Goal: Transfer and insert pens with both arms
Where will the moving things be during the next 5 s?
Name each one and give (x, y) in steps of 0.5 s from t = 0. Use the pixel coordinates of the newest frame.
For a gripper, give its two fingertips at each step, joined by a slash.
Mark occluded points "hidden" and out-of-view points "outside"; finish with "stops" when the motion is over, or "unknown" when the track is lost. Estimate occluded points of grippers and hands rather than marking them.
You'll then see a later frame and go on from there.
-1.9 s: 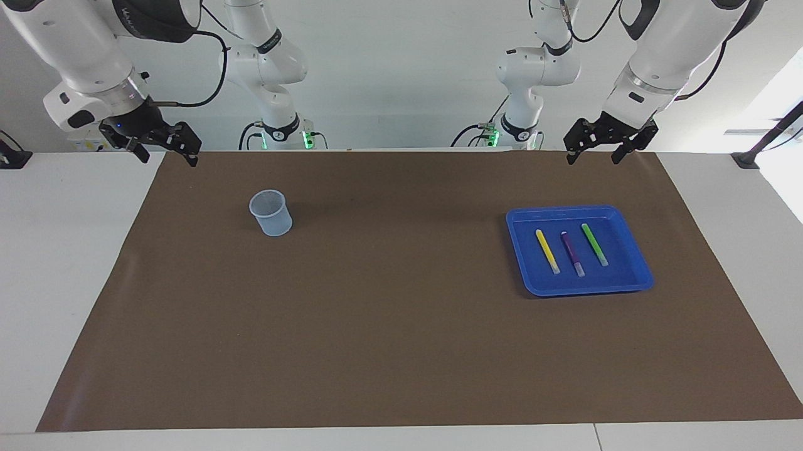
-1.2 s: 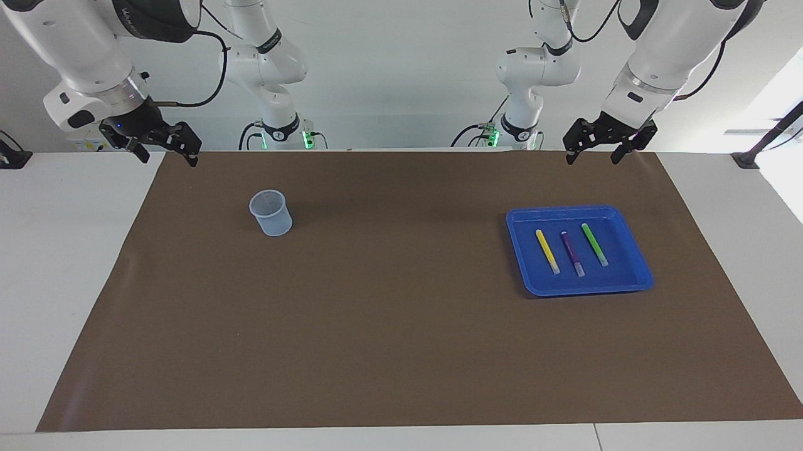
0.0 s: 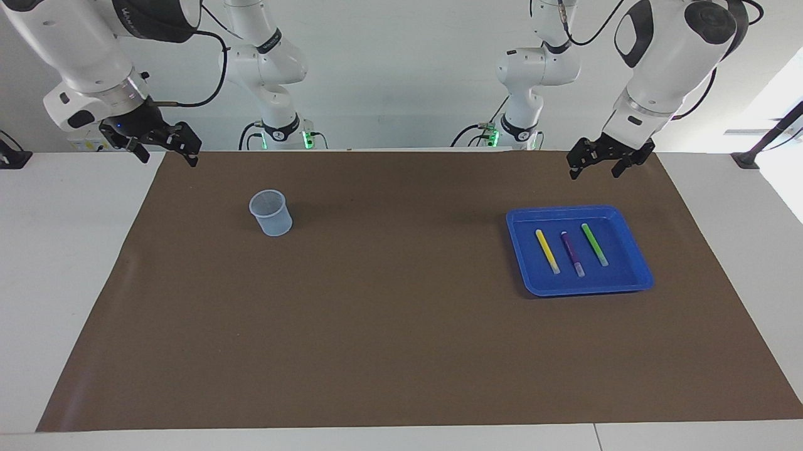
green pen: (595, 244) (595, 244) (595, 244) (595, 244) (595, 244) (595, 244) (595, 244) (593, 242) (565, 232) (530, 220) (460, 198)
robot's left gripper: (579, 179)/(617, 177) (597, 210)/(631, 207) (585, 233)/(615, 231) (582, 244)/(607, 242) (585, 250)/(609, 248) (590, 252)/(607, 251) (597, 252)/(602, 252) (596, 252)/(601, 251) (578, 243)/(583, 241) (496, 216)/(499, 211) (443, 201)/(443, 195)
robot's right gripper: (148, 159)/(192, 162) (148, 159)/(192, 162) (157, 159)/(202, 161) (206, 172)/(248, 166) (261, 180)/(299, 173) (299, 180)/(333, 173) (328, 172)/(354, 164) (349, 165)/(373, 155) (349, 164)/(372, 156) (357, 163)/(380, 154) (373, 164)/(394, 153)

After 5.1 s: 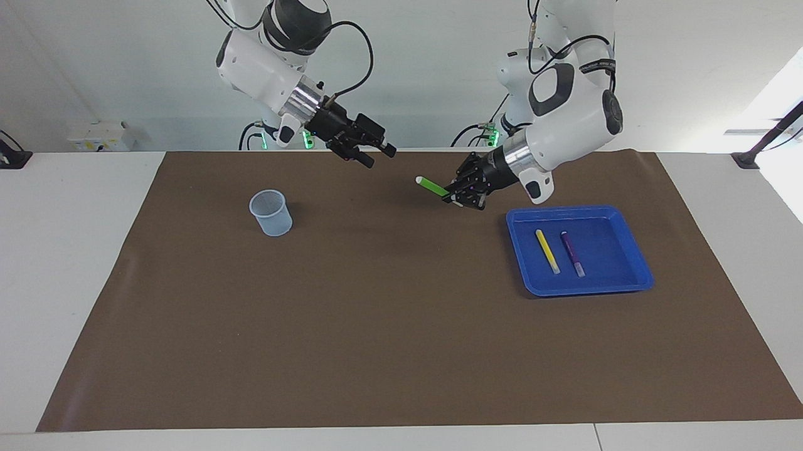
green pen: (439, 192) (409, 182) (406, 179) (406, 179) (405, 179) (390, 180) (324, 184) (267, 187) (261, 199) stops
robot's left gripper: (431, 198)/(430, 192) (416, 190)/(415, 185) (413, 189)/(413, 183) (412, 189)/(412, 183) (413, 188)/(413, 183) (415, 195)/(414, 176) (450, 214)/(451, 186) (500, 223)/(517, 205) (546, 236)/(577, 232) (565, 255)/(598, 257) (560, 257)/(587, 259)
robot's right gripper: (379, 162)/(398, 153) (380, 166)/(396, 158) (384, 169)/(399, 162) (389, 171)/(400, 166) (392, 171)/(396, 169) (388, 173)/(392, 171) (322, 177)/(329, 175) (244, 177)/(252, 175) (248, 190)/(256, 188) stops

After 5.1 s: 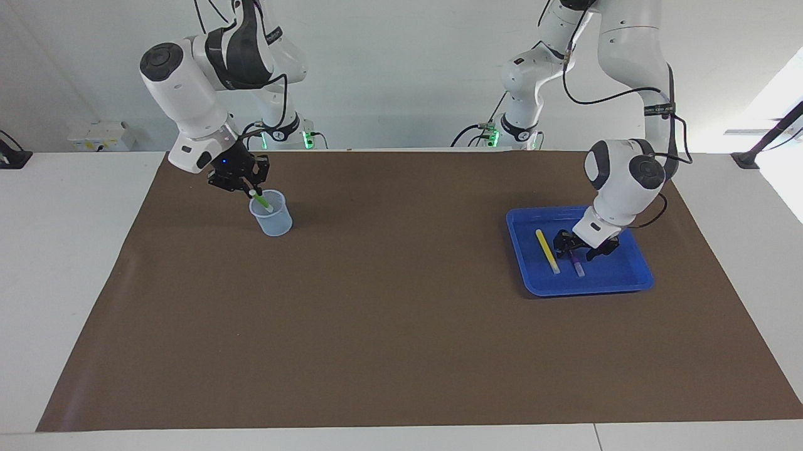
green pen: (265, 203) (267, 203) (272, 220) stops
purple pen: (572, 254) (572, 254) (572, 253) (576, 251) (568, 243) (539, 230) (452, 204) (420, 194) (397, 189) stops
robot's left gripper: (560, 257)/(587, 259) (569, 259)/(577, 259) (570, 259)/(576, 259) (575, 256)/(581, 256) (573, 248)/(579, 247) (514, 230)/(519, 227) (452, 211)/(454, 206) (415, 202)/(415, 196) (400, 197)/(400, 191) stops
robot's right gripper: (253, 193)/(260, 191) (254, 192)/(262, 190) (248, 195)/(268, 189) (253, 190)/(279, 181) (289, 180)/(310, 172) (303, 174)/(323, 168) (319, 171)/(336, 164) (348, 174)/(363, 166) (365, 180)/(380, 173) stops

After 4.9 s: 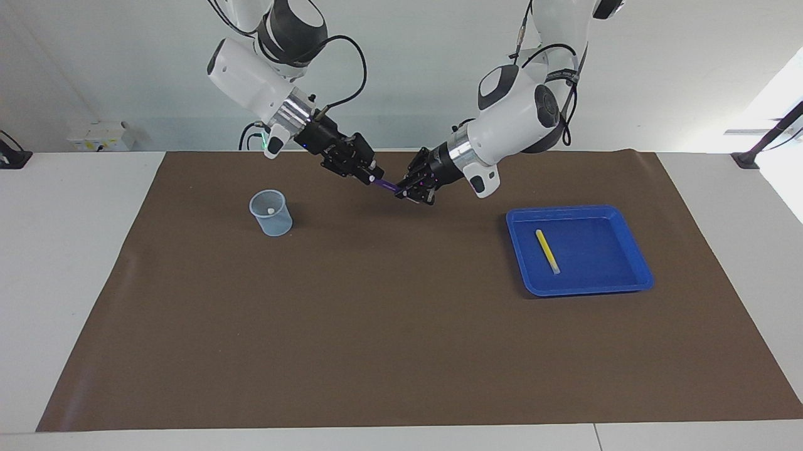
purple pen: (395, 189) (395, 189) (391, 187) (326, 182) (287, 184) (269, 198) (270, 204) (272, 221) stops
robot's left gripper: (398, 197)/(398, 191) (398, 198)/(398, 191) (396, 196)/(396, 190) (408, 204)/(408, 176) (466, 219)/(471, 191) (512, 230)/(530, 210) (538, 240)/(569, 236) (536, 248)/(569, 252) (534, 253)/(566, 257) (539, 256)/(558, 259) (545, 258)/(551, 259)
robot's right gripper: (370, 181)/(381, 176) (373, 181)/(379, 178) (371, 179)/(376, 177) (309, 172)/(314, 170) (260, 174)/(267, 172) (257, 186)/(263, 184) (258, 192)/(264, 190) (242, 190)/(275, 179) (277, 178)/(309, 166) (309, 170)/(333, 161) (325, 163)/(344, 154)

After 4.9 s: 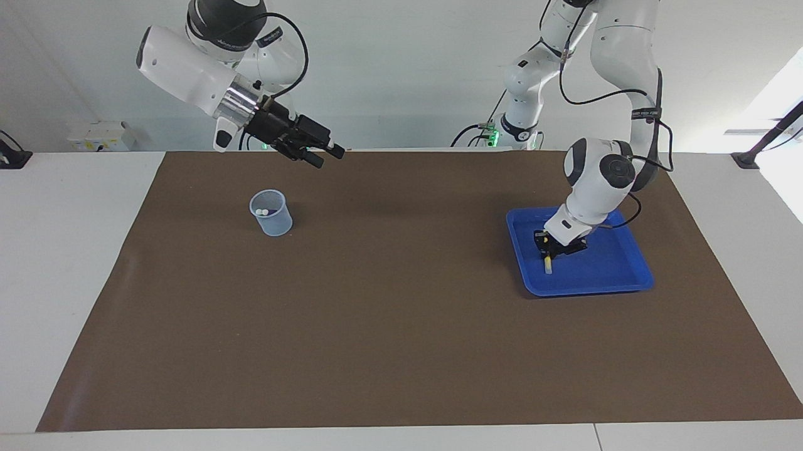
yellow pen: (547, 252) (547, 252) (547, 231) (488, 208) (447, 196) (429, 191) (417, 190) (414, 189) (414, 189) (413, 189) (362, 179)
robot's left gripper: (545, 258)/(551, 259) (548, 257)/(554, 258) (548, 240)/(553, 239) (488, 215)/(492, 211) (448, 202)/(449, 197) (424, 200)/(425, 194) (420, 197)/(420, 191) (419, 197)/(420, 191) (419, 197)/(419, 191) (418, 197)/(419, 190) (424, 202)/(431, 176)
robot's right gripper: (322, 164)/(341, 155) (335, 163)/(354, 154) (348, 163)/(367, 155) (368, 166)/(387, 159) (375, 173)/(396, 166) (383, 173)/(404, 164) (386, 182)/(403, 176) (389, 181)/(405, 175) (394, 182)/(403, 179) (397, 181)/(401, 180) (357, 174)/(362, 172)

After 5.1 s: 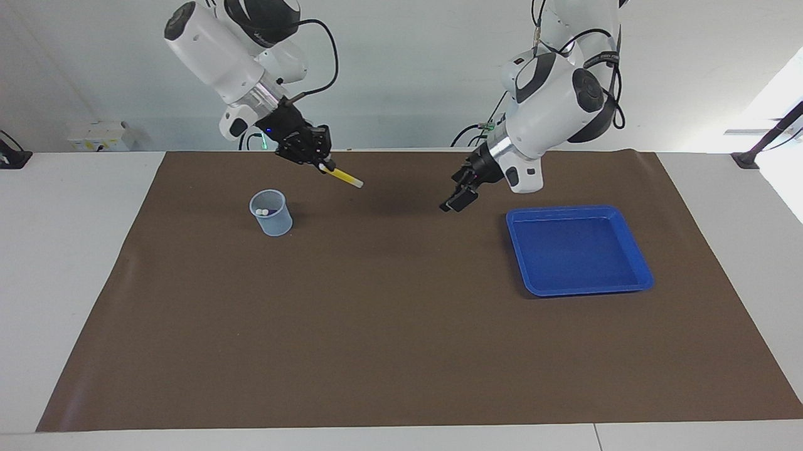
yellow pen: (340, 175) (277, 182) (267, 192) (268, 198) (266, 209) (271, 217) stops
robot's left gripper: (442, 209)/(452, 182) (492, 218)/(513, 198) (516, 206)/(547, 193) (547, 186)/(586, 179) (573, 144)/(616, 142) (560, 158)/(601, 159) (557, 148)/(598, 149) (566, 150)/(607, 150) (568, 151)/(609, 151) stops
robot's right gripper: (329, 170)/(334, 169) (270, 179)/(277, 177) (257, 186)/(264, 184) (259, 193)/(266, 191) (255, 199)/(262, 197) (234, 191)/(265, 180) (185, 166)/(228, 156) (175, 161)/(219, 153) (166, 165)/(211, 159) (169, 171)/(213, 168) (157, 169)/(202, 167)

